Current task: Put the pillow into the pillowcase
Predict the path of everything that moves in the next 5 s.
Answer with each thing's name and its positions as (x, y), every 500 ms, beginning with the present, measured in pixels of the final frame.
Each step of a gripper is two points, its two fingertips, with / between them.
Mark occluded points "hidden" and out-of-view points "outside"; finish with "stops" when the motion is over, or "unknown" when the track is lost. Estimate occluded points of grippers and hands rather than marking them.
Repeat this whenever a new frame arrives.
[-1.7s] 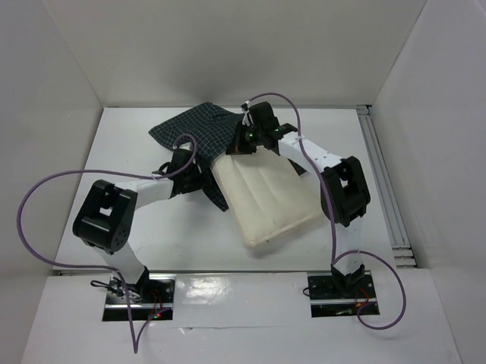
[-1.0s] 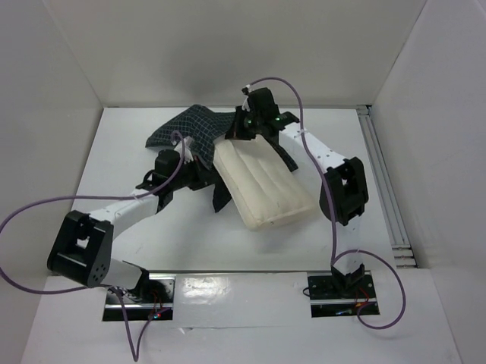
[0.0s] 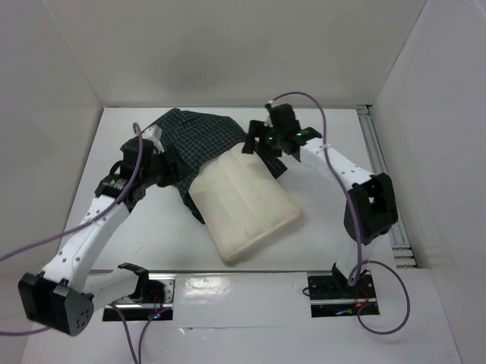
cream pillow: (238, 193) (238, 193) (238, 193) (233, 193) (215, 190) (212, 184) (210, 190) (243, 184) (276, 176) (273, 173) (270, 172)
dark checked pillowcase: (197, 152) (197, 152) (197, 152) (199, 151) (211, 146) (232, 146) (230, 148) (232, 145) (235, 141) (232, 142) (231, 144)
robot's left gripper: (181, 175)/(194, 170) (231, 158)/(251, 156) (235, 162)/(256, 163) (242, 164)/(242, 164) (227, 157)/(227, 157) (230, 158)/(241, 156) (180, 142)/(200, 136) (170, 159)/(189, 151) (191, 201)/(208, 193) (209, 213)/(226, 207) (210, 196)/(229, 191)
robot's right gripper: (243, 151)/(261, 153) (267, 158)/(288, 162) (273, 164)/(273, 164) (272, 166)/(272, 166) (266, 196)/(266, 196) (269, 203)/(282, 204) (226, 192)/(249, 188) (271, 182)/(272, 182) (247, 185)/(271, 176) (253, 178)/(253, 178) (251, 166)/(251, 166)

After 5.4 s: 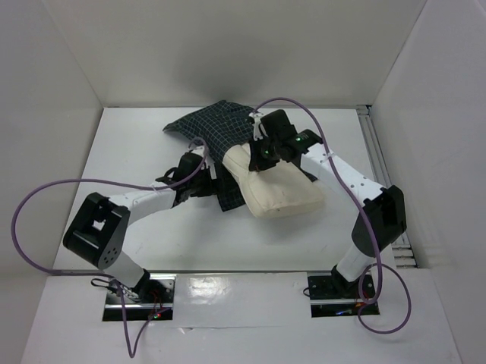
cream pillow: (270, 174) (268, 171) (246, 155) (239, 175) (235, 179) (232, 184) (207, 191) (192, 195) (193, 192) (202, 177) (232, 165)
dark checked pillowcase: (232, 146) (231, 145) (212, 152) (204, 163) (207, 157) (207, 158) (199, 158) (195, 158) (195, 158) (215, 155) (269, 160)
robot's left gripper: (209, 190)/(229, 187) (240, 182)/(240, 182) (235, 178)/(235, 178) (217, 202)/(217, 202) (193, 185)/(206, 183) (219, 172)/(239, 170) (205, 179)/(228, 179) (209, 186)/(233, 189) (219, 185)/(219, 185) (211, 162)/(211, 162) (232, 168)/(232, 168)
robot's right gripper: (251, 168)/(251, 168) (246, 164)/(246, 164) (226, 141)/(226, 141) (217, 167)/(217, 167) (230, 177)/(242, 174) (267, 173)/(271, 173) (243, 180)/(263, 180) (246, 181)/(263, 181) (248, 182)/(248, 182) (236, 180)/(236, 180) (243, 211)/(243, 211)

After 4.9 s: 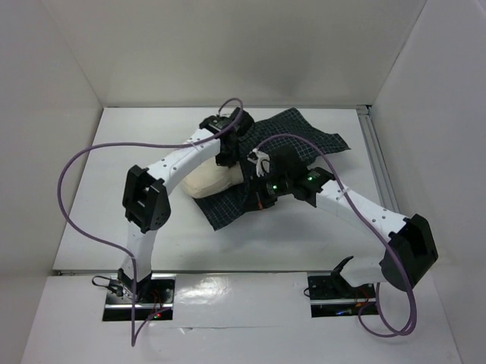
cream pillow: (232, 165) (232, 169) (232, 171) (259, 177) (282, 183) (293, 180) (296, 181) (295, 183) (292, 184) (287, 143) (269, 159)
dark checked pillowcase: (268, 161) (274, 159) (276, 158) (285, 156) (293, 154) (296, 158) (296, 163) (295, 165) (292, 166) (279, 154) (260, 161)
robot's left gripper: (228, 165)/(228, 165) (223, 164)/(247, 164) (164, 144)/(188, 135) (152, 146)/(174, 135) (183, 168)/(206, 161) (204, 189)/(224, 185) (244, 206)/(260, 207) (251, 203)/(265, 203) (254, 205)/(254, 205) (255, 179)/(255, 179) (237, 203)/(237, 203)
robot's right gripper: (242, 210)/(242, 210) (250, 212)/(263, 209) (203, 186)/(226, 178) (245, 193)/(245, 193) (248, 171)/(273, 169) (270, 172)/(270, 172) (277, 174)/(277, 174) (277, 173)/(277, 173) (274, 174)/(274, 174) (274, 120)/(274, 120) (246, 175)/(246, 175)

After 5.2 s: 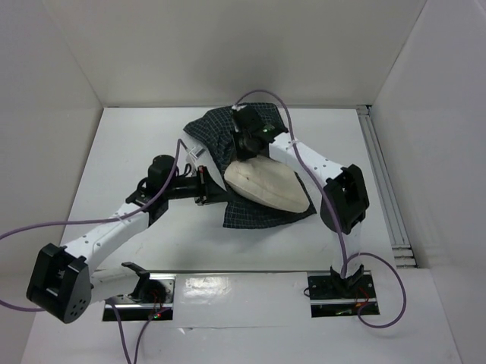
cream pillow: (260, 168) (244, 166) (238, 178) (224, 180) (210, 181) (211, 180) (211, 175) (218, 168) (239, 165) (251, 171) (250, 171)
dark checked pillowcase: (251, 165) (233, 164) (232, 169) (223, 170) (213, 171) (214, 171) (214, 169) (224, 167) (251, 167) (257, 167) (257, 167)
robot's left gripper: (234, 199)/(234, 199) (218, 203)/(218, 203) (202, 190)/(219, 189) (218, 182)/(237, 181) (214, 198)/(238, 203) (225, 194)/(244, 200) (230, 190)/(230, 190) (234, 172)/(234, 172) (247, 171)/(247, 171) (236, 185)/(248, 185) (171, 172)/(186, 166)
robot's right gripper: (240, 156)/(240, 156) (222, 166)/(225, 166) (267, 167)/(282, 168) (262, 194)/(262, 194) (267, 185)/(285, 189) (261, 194)/(280, 197) (257, 196)/(257, 196) (248, 185)/(248, 185) (265, 206)/(265, 206) (274, 190)/(288, 190) (216, 190)/(236, 184)

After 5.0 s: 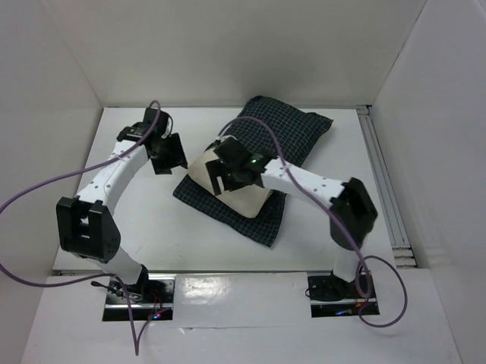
cream pillow: (250, 171) (251, 171) (253, 170) (253, 170) (253, 170) (259, 172) (273, 180) (274, 179) (278, 178) (279, 172) (270, 162)
dark checked pillowcase: (257, 167) (259, 167) (260, 167) (260, 167) (260, 167) (265, 170) (277, 177) (277, 178) (277, 179) (276, 176) (270, 172)
robot's left gripper: (172, 172)/(188, 167) (179, 178)/(194, 172) (171, 190)/(187, 182) (177, 193)/(193, 186) (181, 202)/(198, 195) (177, 199)/(193, 192) (190, 210)/(207, 205) (190, 221)/(208, 217) (211, 221)/(228, 220) (239, 215)/(239, 215) (232, 188)/(232, 188)
robot's right gripper: (217, 190)/(238, 184) (265, 195)/(265, 195) (227, 181)/(249, 175) (247, 192)/(247, 192) (246, 198)/(268, 189) (251, 191)/(251, 191) (262, 198)/(287, 190) (241, 193)/(241, 193) (258, 178)/(258, 178) (260, 184)/(260, 184) (245, 155)/(245, 155)

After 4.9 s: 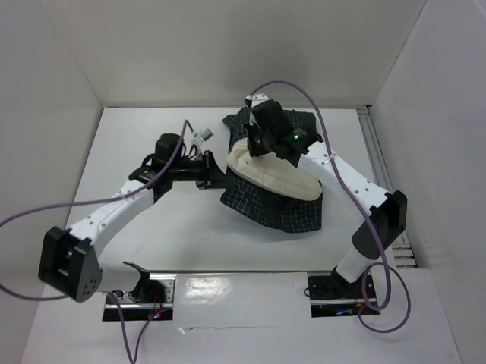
cream pillow: (274, 159) (256, 170) (224, 147) (218, 154) (214, 161) (211, 166) (212, 165) (214, 160) (219, 151) (223, 147) (223, 142)
dark checked pillowcase: (273, 171) (255, 177) (201, 165) (199, 165) (198, 165) (197, 165) (198, 165) (202, 163) (217, 160) (227, 160) (224, 157)
robot's left gripper: (235, 187)/(235, 187) (221, 217)/(221, 217) (216, 201)/(216, 201) (208, 198)/(215, 199) (223, 167)/(242, 168) (232, 156)/(255, 164) (236, 162)/(257, 172) (241, 163)/(241, 163) (245, 152)/(245, 152) (249, 146)/(249, 146) (243, 130)/(243, 130)
robot's right gripper: (249, 148)/(249, 148) (245, 166)/(245, 166) (211, 128)/(211, 128) (217, 191)/(236, 182) (277, 168)/(286, 171) (270, 178)/(284, 184) (265, 180)/(267, 181) (266, 177)/(266, 177) (301, 180)/(301, 180) (310, 183)/(310, 183) (286, 169)/(297, 175)

